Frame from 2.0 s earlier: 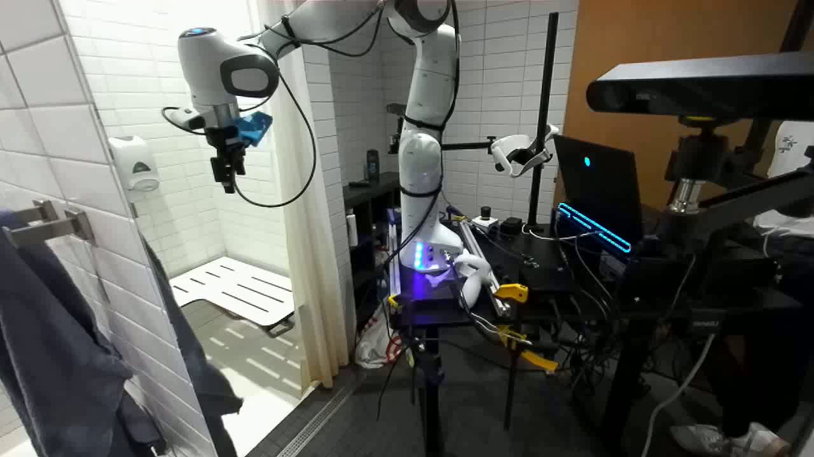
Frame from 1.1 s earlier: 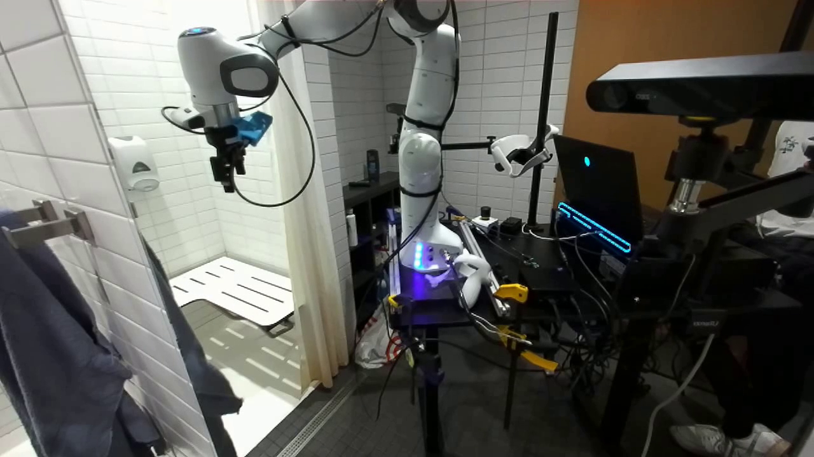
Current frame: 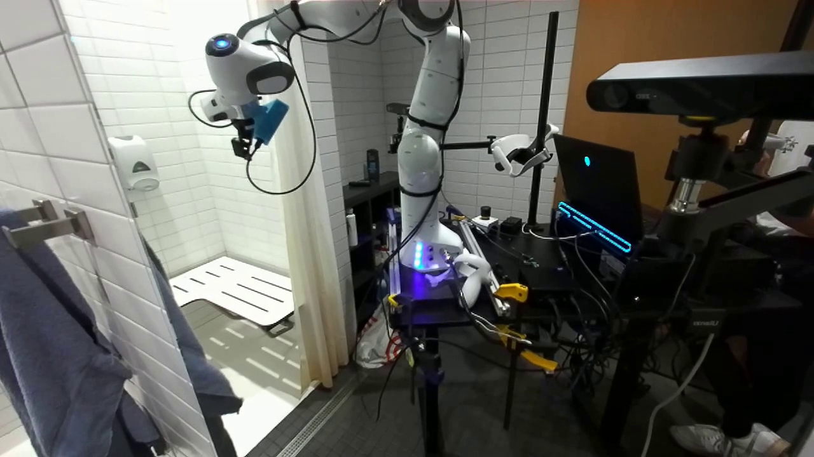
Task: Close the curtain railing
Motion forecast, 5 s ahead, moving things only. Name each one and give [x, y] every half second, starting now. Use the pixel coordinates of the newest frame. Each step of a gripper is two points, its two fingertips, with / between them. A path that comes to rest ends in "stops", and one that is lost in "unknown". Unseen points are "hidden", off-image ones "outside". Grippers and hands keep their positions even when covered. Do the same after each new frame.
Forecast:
robot gripper: [243, 159]/[252, 154] [252, 158]/[263, 153] [260, 157]/[272, 152] [267, 154]/[281, 149] [278, 147]/[296, 144] [281, 142]/[305, 142] [281, 139]/[308, 140] [275, 137]/[304, 139] [271, 139]/[299, 140] [266, 139]/[295, 141] [262, 138]/[291, 140]

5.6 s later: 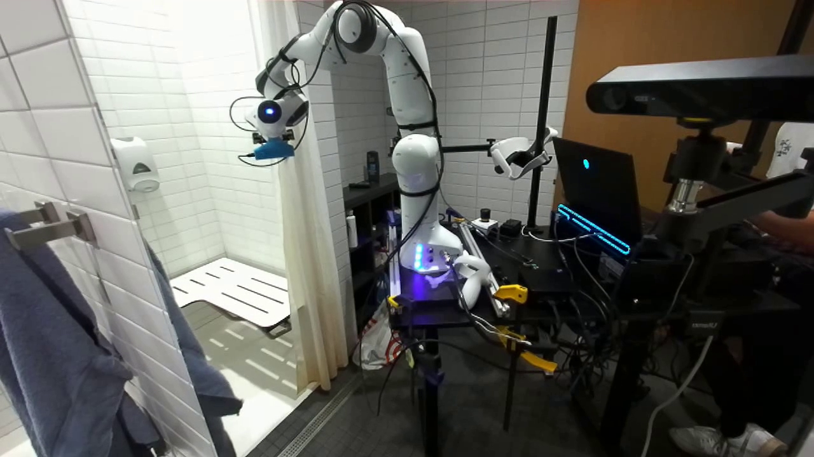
white shower curtain: [301, 194] [301, 194] [301, 195] [299, 196] [297, 196] [293, 196] [290, 197] [284, 198] [280, 200] stops
robot gripper: [257, 137]/[286, 140] [263, 139]/[280, 140] [267, 140]/[275, 141] [266, 141]/[269, 141] [257, 141]/[261, 141] [250, 142]/[253, 142] [242, 142]/[246, 143] [230, 142]/[234, 143] [225, 142]/[229, 143] [224, 142]/[228, 143] [215, 143]/[219, 144]

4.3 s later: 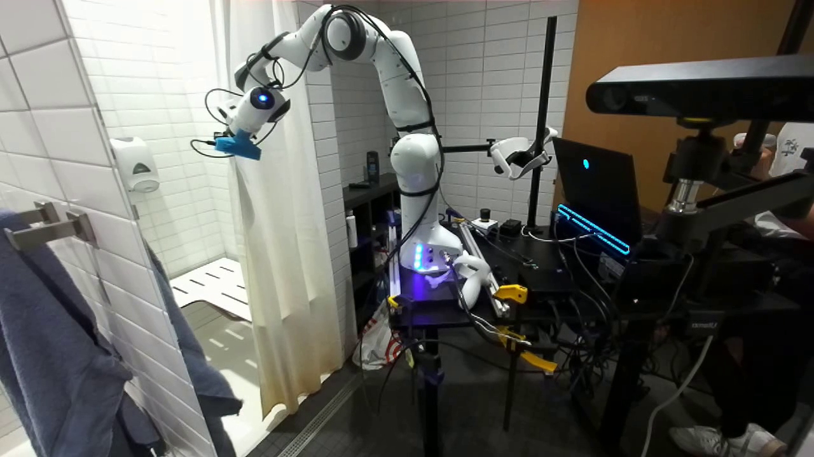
white shower curtain: [279, 201] [279, 201] [272, 202] [258, 205] [243, 208] [239, 209] [228, 210] [219, 211] [212, 212] [204, 212] [196, 213]
robot gripper: [225, 142]/[229, 143] [223, 142]/[227, 143] [206, 144]/[210, 145] [185, 147]/[189, 148] [164, 149]/[168, 151] [154, 150]/[158, 151] [138, 151]/[142, 152] [126, 152]/[129, 154] [115, 154]/[118, 156] [106, 155]/[109, 158] [99, 156]/[102, 159]

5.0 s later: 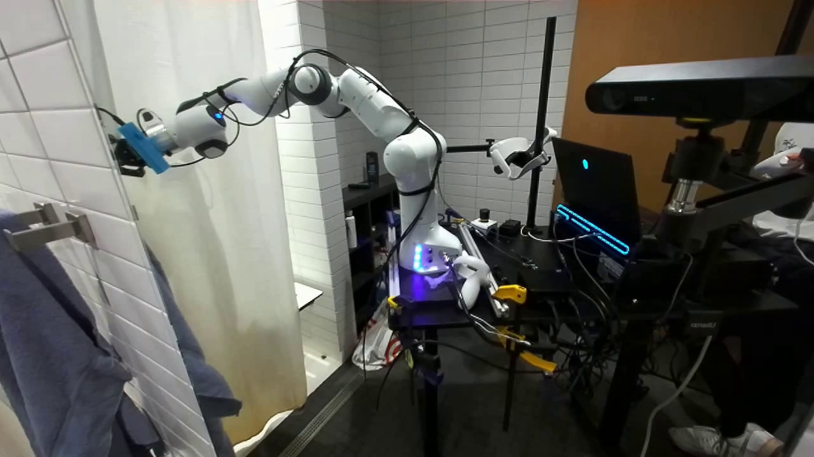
white shower curtain: [196, 213] [206, 213] [216, 212] stops
robot gripper: [99, 156]/[102, 159] [110, 174]/[123, 184] [120, 192]/[144, 209] [142, 207]/[170, 224] [170, 220]/[200, 231] [199, 233]/[229, 238] [217, 240]/[247, 242] [230, 244]/[260, 244] stops

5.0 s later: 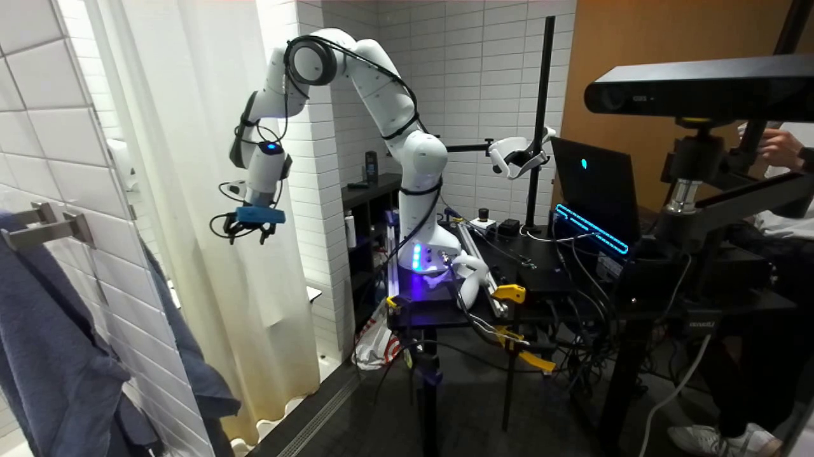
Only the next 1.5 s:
robot gripper: [232, 244]/[261, 245] [220, 240]/[250, 242] [209, 237]/[239, 240] [203, 238]/[234, 243]

